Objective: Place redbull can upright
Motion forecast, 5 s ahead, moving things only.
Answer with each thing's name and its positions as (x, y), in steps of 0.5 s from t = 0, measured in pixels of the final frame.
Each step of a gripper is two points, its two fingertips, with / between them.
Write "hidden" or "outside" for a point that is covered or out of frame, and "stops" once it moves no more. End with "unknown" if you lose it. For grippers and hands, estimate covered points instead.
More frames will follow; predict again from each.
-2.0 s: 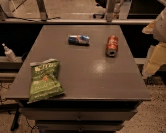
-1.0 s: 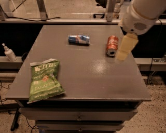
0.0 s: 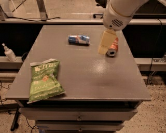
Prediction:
blue and silver Red Bull can: (79, 40) (79, 40) (79, 40) (79, 40) (79, 40) (79, 39) (80, 39) (82, 36) (80, 33) (76, 31) (69, 31)
robot gripper with yellow fingers: (101, 55)/(106, 23) (91, 51)/(97, 23) (82, 46)/(88, 23) (75, 45)/(81, 25) (72, 46)/(77, 27) (71, 46)/(76, 29) (73, 44)/(76, 34) (75, 41)/(77, 34) (73, 36)/(75, 30) (68, 32)/(71, 26) (60, 31)/(64, 25)

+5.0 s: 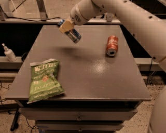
blue and silver Red Bull can: (69, 31) (65, 30) (64, 27) (58, 30) (49, 28) (47, 28) (47, 31) (48, 33) (48, 34) (50, 34) (53, 33)
robot gripper with yellow fingers: (60, 31)/(64, 25) (56, 29)/(60, 23) (55, 25)/(59, 20) (49, 27)/(54, 21) (41, 24)/(49, 19) (39, 24)/(47, 19) (39, 27)/(47, 23) (40, 29)/(48, 24) (41, 30)/(49, 25) (43, 31)/(52, 26) (46, 33)/(55, 28)

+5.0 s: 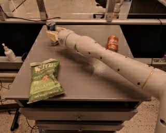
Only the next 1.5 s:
robot gripper with yellow fingers: (46, 33)/(55, 28) (47, 37)/(69, 27) (56, 36)/(80, 24) (65, 28)/(88, 14)

